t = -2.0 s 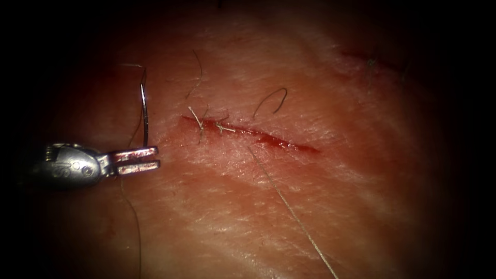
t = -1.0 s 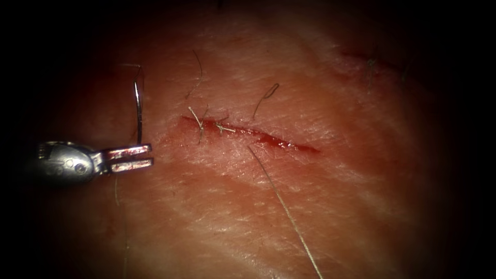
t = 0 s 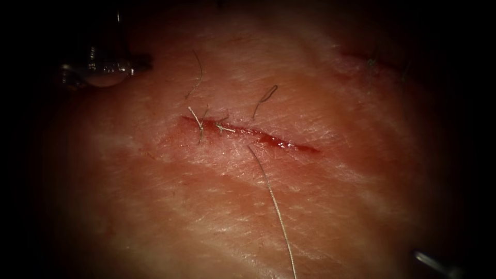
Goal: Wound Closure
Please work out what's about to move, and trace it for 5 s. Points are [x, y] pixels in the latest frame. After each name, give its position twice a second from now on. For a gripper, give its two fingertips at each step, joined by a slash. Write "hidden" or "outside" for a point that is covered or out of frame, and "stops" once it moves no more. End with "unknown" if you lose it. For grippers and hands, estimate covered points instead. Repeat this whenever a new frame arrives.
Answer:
curved suture needle: [122, 35] [138, 37] [155, 40] [172, 42] stops
thin suture thread: [269, 184] [267, 184] [265, 183] [263, 183] [262, 183] [264, 183] [260, 183] [240, 181] [231, 180] [228, 180] [227, 179]
left gripper: [151, 57]/[152, 67] [187, 116]/[184, 132] [222, 175]/[215, 197] [258, 234]/[247, 262] [277, 229]/[265, 259] [289, 234]/[277, 264] [290, 237]/[279, 261] [258, 203]/[254, 216] [244, 190]/[242, 198] [242, 190]/[241, 198] [239, 183]/[235, 206]
right gripper: [415, 254]/[403, 278] [409, 250]/[397, 278] [402, 245]/[391, 278] [396, 240]/[384, 278] [394, 240]/[382, 278] [392, 242]/[381, 278] [381, 228]/[370, 267] [326, 159]/[315, 204] [278, 137]/[271, 174] [236, 145]/[234, 165] [204, 150]/[206, 157]

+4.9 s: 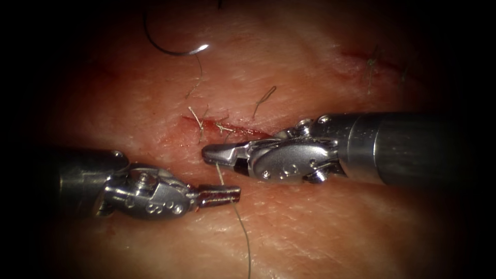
thin suture thread: [226, 180] [229, 175] [232, 170] [230, 170] [230, 173] [240, 179] [250, 184] [254, 187] [256, 187] [209, 165] [208, 161]
left gripper: [240, 191]/[239, 198] [238, 174]/[226, 231] [244, 191]/[229, 247] [256, 209]/[244, 249] [256, 220]/[249, 246] [241, 221]/[236, 239] [225, 223]/[224, 233] [221, 220]/[221, 228] [226, 215]/[226, 224] [234, 127]/[234, 136] [233, 121]/[233, 129]
right gripper: [202, 151]/[204, 158] [210, 142]/[211, 149] [211, 137]/[212, 143] [205, 141]/[207, 147] [212, 141]/[215, 154] [239, 143]/[245, 170] [266, 146]/[274, 186] [246, 146]/[253, 177] [195, 144]/[198, 151] [208, 171]/[211, 178] [220, 175]/[223, 182]

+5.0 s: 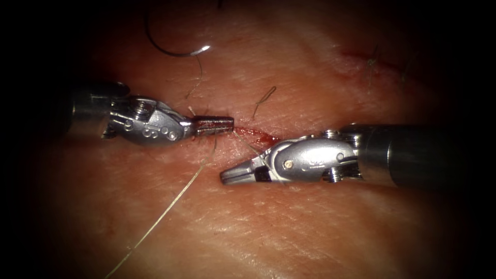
thin suture thread: [208, 161] [212, 168] [216, 174] [221, 179] [225, 177] [218, 170] [212, 164] [207, 159] [209, 160] [211, 160] [214, 160]
left gripper: [233, 121]/[233, 129] [234, 139]/[234, 146] [236, 156]/[236, 164] [237, 174]/[237, 181] [240, 182]/[240, 190] [240, 159]/[240, 167] [240, 136]/[240, 143] [240, 118]/[240, 125] [240, 121]/[240, 128] [240, 128]/[239, 134] [241, 132]/[240, 138]
right gripper: [220, 175]/[223, 182] [218, 154]/[220, 173] [217, 133]/[216, 164] [213, 115]/[210, 156] [204, 113]/[199, 155] [206, 124]/[202, 164] [208, 134]/[206, 174] [210, 145]/[209, 184] [215, 148]/[215, 186] [225, 134]/[223, 170] [237, 116]/[231, 151]

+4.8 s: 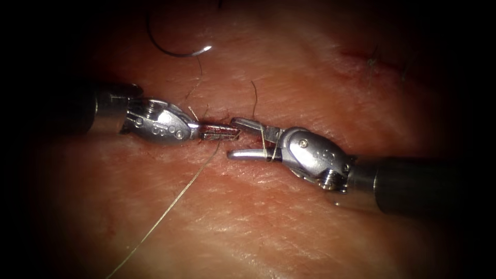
thin suture thread: [212, 160] [215, 161] [219, 163] [215, 162] [211, 161] [208, 160] [208, 138] [209, 117] [205, 102] [208, 99] [212, 102]
left gripper: [240, 129]/[239, 136] [242, 136]/[241, 142] [243, 143]/[243, 149] [240, 139]/[240, 145] [238, 135]/[237, 141] [235, 131]/[234, 137] outside outside outside outside outside
right gripper: [232, 121]/[228, 155] [244, 110]/[235, 146] [257, 98]/[242, 137] [257, 98]/[245, 126] [257, 97]/[249, 114] [257, 97]/[252, 102] [251, 113]/[246, 118] [246, 129]/[240, 134] [237, 152]/[232, 157] [225, 178]/[219, 184] [222, 181]/[216, 188]

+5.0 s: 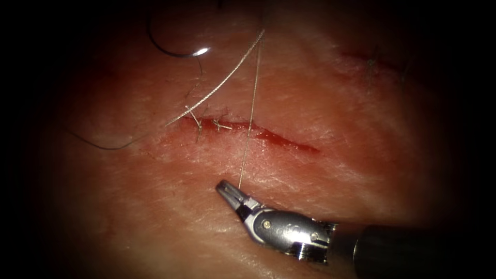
thin suture thread: [212, 102] [206, 100] [199, 98] [195, 101] [203, 124] [210, 146] [211, 153] [205, 151] [200, 150] [200, 154] [201, 159]
left gripper: outside outside outside outside outside [239, 151]/[237, 160] [231, 149]/[230, 157] [223, 142]/[222, 149] [220, 133]/[219, 139] [221, 132]/[219, 139] [220, 136]/[219, 143]
right gripper: [222, 181]/[216, 188] [236, 185]/[225, 206] [249, 189]/[234, 224] [253, 184]/[237, 227] [221, 141]/[211, 169] [188, 98]/[185, 111] [177, 78]/[177, 85] [193, 95]/[197, 104] [212, 123]/[222, 144] [205, 142]/[232, 175] [208, 184]/[240, 214]

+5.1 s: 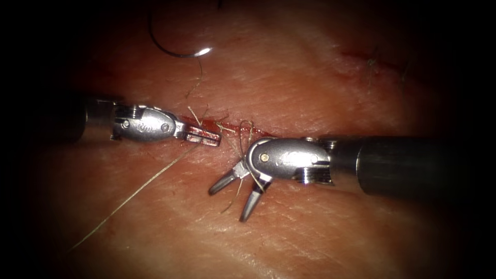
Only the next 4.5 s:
thin suture thread: [201, 160] [200, 160] [202, 165] [205, 187] [231, 181] [229, 179] [228, 179] [228, 177] [229, 177] [224, 177]
left gripper: [220, 137]/[219, 144] [220, 142]/[218, 150] [212, 162]/[209, 170] [203, 202]/[201, 210] [198, 261]/[196, 267] outside outside outside outside outside
right gripper: [209, 193]/[242, 222] [213, 207]/[219, 212] [225, 192]/[231, 197] [238, 165]/[244, 171] [248, 121]/[253, 128] [254, 102]/[258, 109] [255, 93]/[258, 100] [254, 86]/[258, 92] stops

